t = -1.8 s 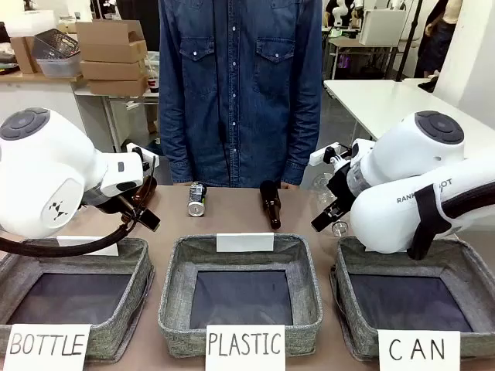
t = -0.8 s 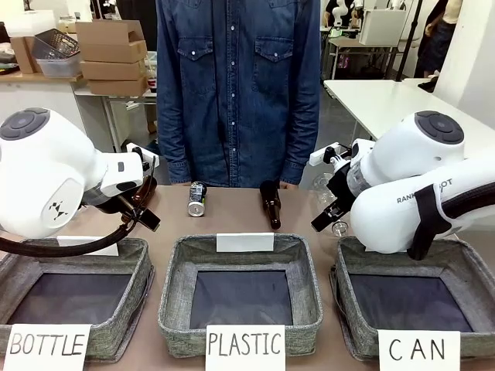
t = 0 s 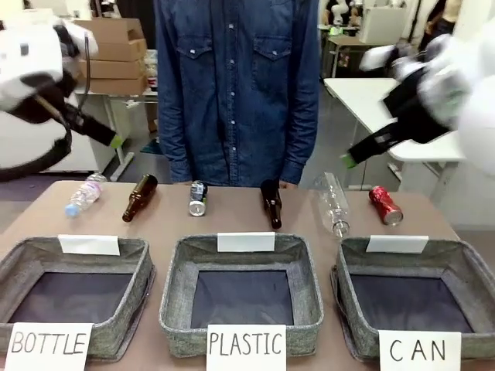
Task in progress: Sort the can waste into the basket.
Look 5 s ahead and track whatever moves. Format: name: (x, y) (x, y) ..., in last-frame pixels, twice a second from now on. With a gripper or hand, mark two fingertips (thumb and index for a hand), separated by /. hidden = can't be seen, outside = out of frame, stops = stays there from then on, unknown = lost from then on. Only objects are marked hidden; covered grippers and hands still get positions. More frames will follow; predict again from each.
small water bottle with pink label: (85, 196) (85, 196) (85, 196) (85, 196) (85, 195) (111, 156) (212, 11) hidden hidden hidden (224, 294)
hand on the left: (188, 196)/(180, 207) (188, 196)/(180, 207) (187, 196)/(180, 208) (181, 186)/(174, 197) (147, 152)/(135, 160) (124, 156)/(100, 150) (204, 23)/(198, 3) outside outside outside (188, 184)/(180, 192)
robot's left gripper: (111, 144)/(77, 123) (111, 144)/(82, 126) (36, 169)/(56, 172) outside outside/(17, 154) (43, 132)/(45, 157) (11, 124)/(27, 154) outside outside/(10, 158) outside/(11, 158) (78, 131)/(75, 155)
robot's right gripper: (380, 145)/(347, 158) (377, 155)/(346, 164) (409, 140)/(410, 112) (435, 115)/(463, 64) (445, 118)/(474, 66) stops

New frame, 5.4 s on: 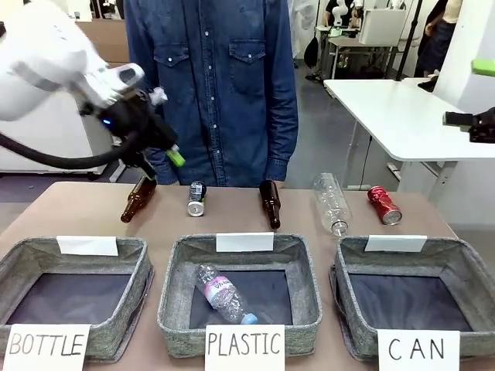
black drink can: (197, 199) (197, 199) (197, 199) (195, 199) (196, 198) (153, 182) (80, 155) hidden hidden hidden hidden
dark brown glass bottle: (271, 203) (271, 203) (271, 203) (274, 181) hidden hidden hidden hidden hidden hidden hidden
hand on the left: (174, 196)/(166, 208) (178, 196)/(170, 207) (188, 195)/(180, 206) (189, 194)/(181, 206) (187, 194)/(179, 206) outside outside (128, 4)/(107, 2) (132, 27)/(109, 25) (136, 56)/(112, 55) (141, 85)/(115, 85)
hand on the right: (268, 194)/(275, 206) (275, 195)/(282, 206) (270, 188)/(288, 201) (263, 173)/(290, 184) outside outside (263, 4)/(271, 0) (280, 140)/(287, 141) (285, 186)/(292, 190) (284, 187)/(291, 193) (283, 189)/(290, 196)
robot's left gripper: (181, 166)/(157, 177) (213, 183)/(188, 192) (214, 179)/(187, 186) (207, 202)/(179, 206) (212, 202)/(193, 204) (202, 200)/(195, 201) (133, 167)/(131, 168) outside outside outside outside

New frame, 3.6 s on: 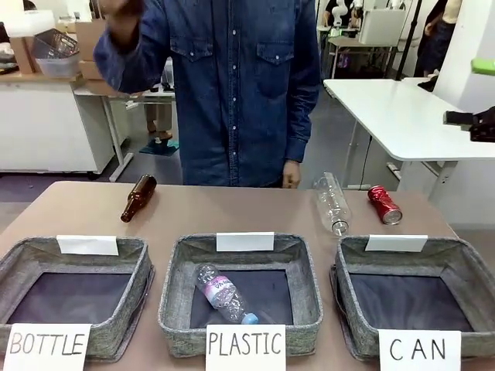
brown glass bottle: (140, 198) (140, 198) (140, 198) (140, 198) (140, 198) (140, 198) (140, 198) (159, 168) hidden hidden (66, 133)
black drink can: hidden hidden hidden hidden hidden hidden (5, 150) hidden (70, 150) (20, 151) hidden
hand on the left: (128, 4)/(107, 2) (133, 33)/(110, 31) (137, 62)/(113, 61) (142, 91)/(116, 91) (146, 120)/(119, 121) (151, 149)/(122, 151) (155, 178)/(125, 181) (175, 166)/(144, 171) outside outside (87, 148)/(44, 131)
hand on the right: (285, 185)/(292, 188) (285, 186)/(292, 191) (284, 188)/(291, 193) (283, 189)/(290, 196) (283, 191)/(289, 199) (282, 192)/(289, 202) (281, 193)/(288, 204) (280, 194)/(287, 206) (279, 194)/(286, 206) (278, 194)/(285, 206) (279, 191)/(286, 201)
robot's left gripper: outside outside outside outside (6, 173)/(8, 174) (6, 173)/(8, 174) (19, 165)/(21, 166) (1, 177)/(4, 178) (62, 160)/(64, 161) (54, 170)/(56, 171) outside
robot's right gripper: (445, 117)/(473, 66) (445, 117)/(473, 66) (445, 117)/(473, 66) (445, 117)/(473, 66) outside outside outside stops

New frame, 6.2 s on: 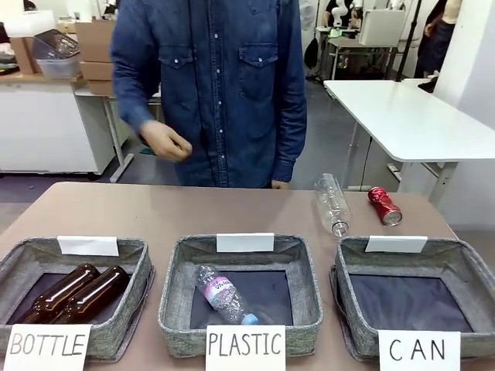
black drink can: hidden (36, 154) (123, 161) (210, 169) (227, 170) (312, 194) (389, 223) (410, 254) (398, 286) (388, 311) (388, 311)
large clear plastic bottle: (332, 204) (332, 204) (332, 204) (332, 204) (318, 156) (256, 30) (241, 3) stops
hand on the left: (190, 149)/(185, 157) (174, 192)/(166, 204) (179, 193)/(172, 204) (185, 193)/(177, 205) (189, 193)/(181, 205) stops
hand on the right: (273, 192)/(280, 203) (265, 189)/(272, 197) (286, 181)/(303, 188) (307, 172)/(333, 178) (296, 152)/(329, 156) (258, 31)/(272, 30) (245, 2)/(253, 1) (242, 3)/(249, 1) (241, 4)/(247, 2) (240, 5)/(245, 2) (241, 2)/(249, 0)
robot's left gripper: outside (65, 167)/(69, 167) (227, 204)/(230, 203) (227, 204)/(230, 203) (254, 192)/(255, 191) (315, 206)/(316, 204) (440, 245)/(440, 243) (442, 266)/(438, 244) (448, 265)/(442, 238) (441, 266)/(435, 241) (367, 250)/(360, 245)

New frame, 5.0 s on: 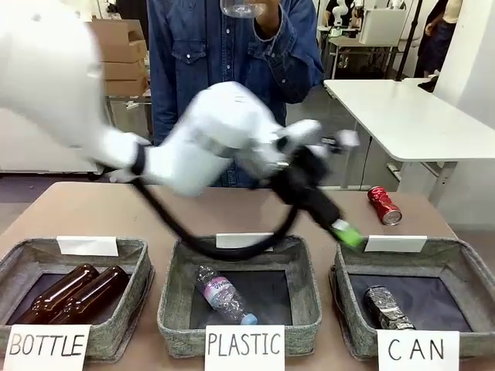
small water bottle with pink label: (224, 294) (224, 294) (224, 294) (224, 294) (210, 294) (203, 289) stops
large clear plastic bottle: (242, 4) (241, 7) (247, 25) (241, 277) (249, 289) stops
hand on the left: (190, 196)/(183, 207) (190, 196)/(183, 207) (189, 195)/(181, 206) (186, 192)/(179, 203) (184, 194)/(176, 206) (175, 196)/(167, 208) (171, 198)/(163, 209) (178, 199)/(170, 210) outside outside outside
hand on the right: (241, 2)/(249, 0) (236, 6)/(243, 8) (234, 6)/(249, 14) (244, 248)/(261, 276) (255, 163)/(258, 175) (274, 185)/(280, 191) (268, 194)/(275, 205) (275, 196)/(282, 208) outside outside outside
robot's left gripper: (367, 250)/(360, 245) (197, 149)/(203, 168) (74, 102)/(99, 134) (30, 99)/(60, 132) (44, 103)/(72, 136) stops
robot's right gripper: outside outside outside (482, 57)/outside (491, 53)/outside (490, 54)/outside (448, 107)/(445, 76) (437, 147)/(412, 147) (434, 155)/(409, 151) (403, 200)/(376, 195) (405, 206)/(376, 205)

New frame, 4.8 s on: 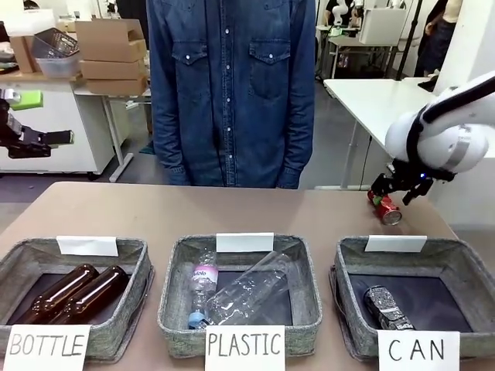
red soda can: (384, 206) (385, 206) (387, 203) (391, 197) (410, 184) (447, 203) (463, 224) (445, 283) (430, 316) (424, 306) (423, 305)
robot's right gripper: (405, 205)/(376, 203) (394, 209)/(379, 208) (386, 207)/(383, 207) (392, 207)/(379, 206) (396, 175)/(384, 175) (444, 207)/(447, 217) (457, 220)/(463, 235) (459, 216)/(470, 240) (459, 205)/(472, 233) (389, 150)/(394, 141) (359, 133)/(364, 104)

